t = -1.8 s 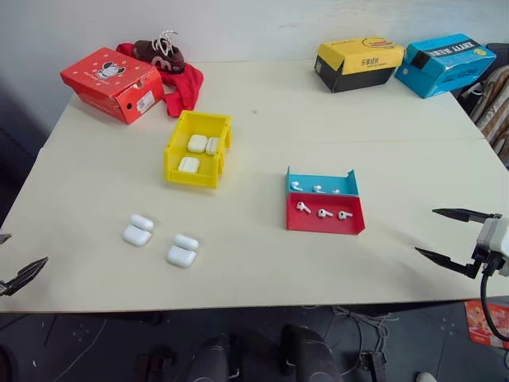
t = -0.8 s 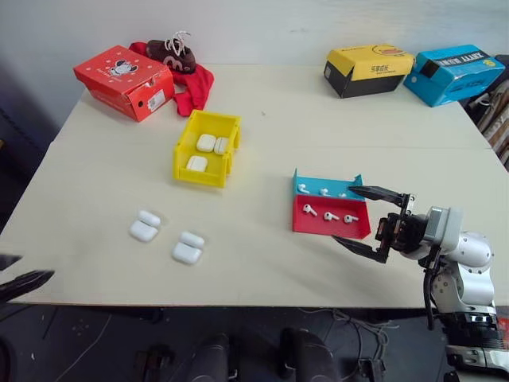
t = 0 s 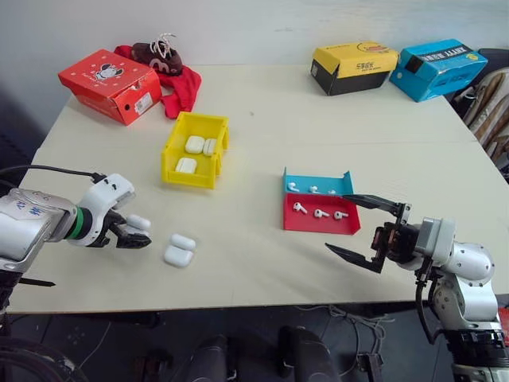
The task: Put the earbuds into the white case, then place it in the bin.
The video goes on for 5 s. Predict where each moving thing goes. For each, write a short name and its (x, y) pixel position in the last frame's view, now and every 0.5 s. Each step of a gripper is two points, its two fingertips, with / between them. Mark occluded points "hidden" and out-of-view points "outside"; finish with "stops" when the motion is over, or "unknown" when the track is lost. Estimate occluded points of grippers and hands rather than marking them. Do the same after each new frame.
white earbud case: (136, 229) (138, 228) (140, 226) (152, 226) (219, 224) (257, 224) (254, 228) (255, 231) stops
left gripper: (152, 241)/(132, 222) (152, 239)/(132, 222) (152, 237)/(133, 222) (164, 238)/(145, 221) (234, 244)/(211, 212) (274, 248)/(251, 207) (272, 250)/(249, 211) (272, 252)/(249, 214) (272, 253)/(249, 216) stops
right gripper: (324, 244)/(341, 196) (325, 243)/(342, 196) (325, 243)/(344, 197) (336, 247)/(356, 204) (391, 270)/(416, 236) (399, 260)/(421, 226) (358, 232)/(366, 203) (342, 229)/(344, 208) (344, 230)/(344, 210) stops

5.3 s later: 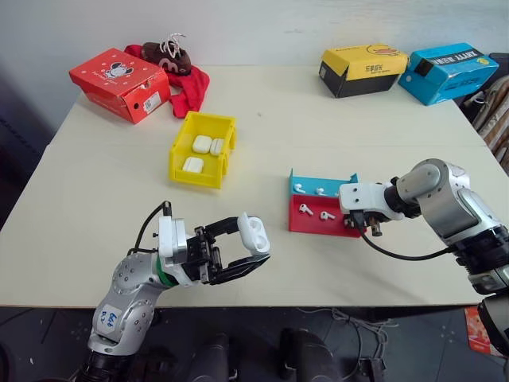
white earbud case: (254, 234) (253, 232) (252, 234) (251, 233) (250, 232) (248, 224) (243, 194) (251, 197) (258, 199) (247, 202) (231, 205)
white earbud: (327, 216) (329, 216) (329, 216) (329, 216) (329, 216) (328, 201) (314, 146) (290, 166) (266, 186) (254, 190) (236, 196)
left gripper: (270, 255)/(247, 218) (270, 253)/(247, 216) (270, 255)/(247, 218) (268, 254)/(245, 217) (267, 253)/(244, 216) (264, 247)/(242, 209) (258, 220)/(237, 185) (265, 222)/(245, 186) (272, 224)/(254, 188) (261, 226)/(242, 192) (246, 228)/(226, 195)
right gripper: (345, 226)/(345, 215) (348, 222)/(347, 212) (339, 224)/(338, 212) (334, 222)/(335, 207) (329, 222)/(330, 210) (323, 206)/(327, 196) (305, 154)/(311, 139) (282, 174)/(286, 159) (259, 195)/(262, 178) (314, 210)/(322, 188) (380, 230)/(396, 203)

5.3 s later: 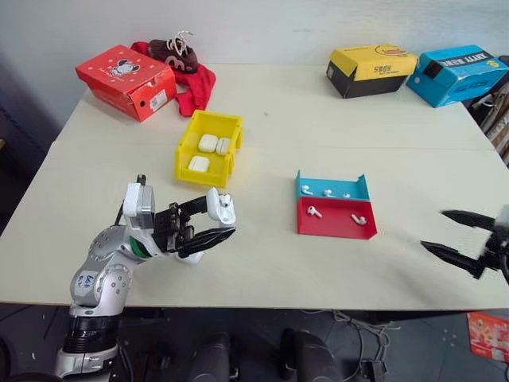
white earbud case: (221, 207) (223, 209) (231, 209) (234, 211) (233, 212) (231, 214) (231, 212) (233, 197) (251, 174) (265, 170) (259, 174)
white earbud: (225, 200) (227, 201) (234, 201) (236, 203) (235, 204) (234, 205) (234, 204) (236, 189) (253, 166) (267, 162) (261, 166)
white earbud: (328, 193) (322, 190) (324, 190) (319, 189) (318, 189) (319, 189) (319, 189) (323, 150) (299, 137) (273, 162) (267, 173)
white earbud: (360, 220) (352, 216) (354, 216) (350, 215) (348, 216) (349, 216) (349, 216) (348, 216) (347, 216) (348, 216) hidden
left gripper: (236, 228)/(216, 197) (239, 231)/(218, 198) (248, 230)/(226, 199) (251, 231)/(227, 201) (250, 232)/(226, 203) (248, 234)/(225, 204) (248, 233)/(224, 202) (251, 219)/(227, 188) (268, 194)/(244, 165) (282, 189)/(258, 161) (275, 192)/(253, 164)
right gripper: (420, 242)/(441, 212) (382, 194)/(400, 165) (327, 180)/(333, 166) (314, 189)/(317, 180) (313, 192)/(316, 184) (315, 193)/(317, 185) (315, 193)/(317, 185) (318, 152)/(322, 144) (296, 136)/(300, 128) (272, 166)/(276, 155) (284, 185)/(284, 170)

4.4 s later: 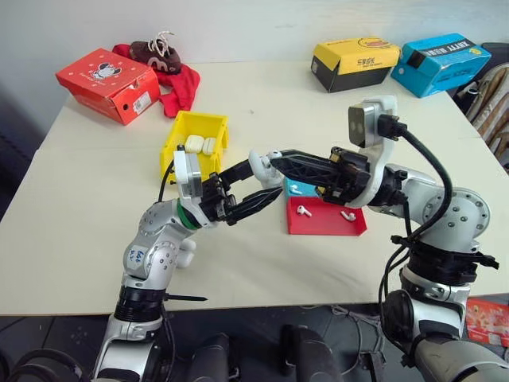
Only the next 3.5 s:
white earbud case: (266, 169) (260, 173) (255, 177) (262, 195) (260, 198) (234, 174) (214, 165) (196, 159)
white earbud: (268, 161) (262, 165) (256, 169) hidden hidden hidden hidden hidden
white earbud: (274, 160) (268, 171) (263, 182) hidden hidden hidden hidden hidden
left gripper: (283, 188)/(258, 160) (277, 191)/(254, 164) (270, 195)/(250, 167) (273, 213)/(256, 184) (271, 214)/(255, 185) (239, 189)/(220, 163) (204, 181)/(181, 156) (159, 205)/(134, 175)
right gripper: (270, 162)/(274, 152) (282, 181)/(283, 167) (294, 201)/(291, 182) (268, 198)/(269, 188) (274, 196)/(276, 191) (330, 199)/(337, 185) (358, 212)/(375, 185) (389, 230)/(408, 189)

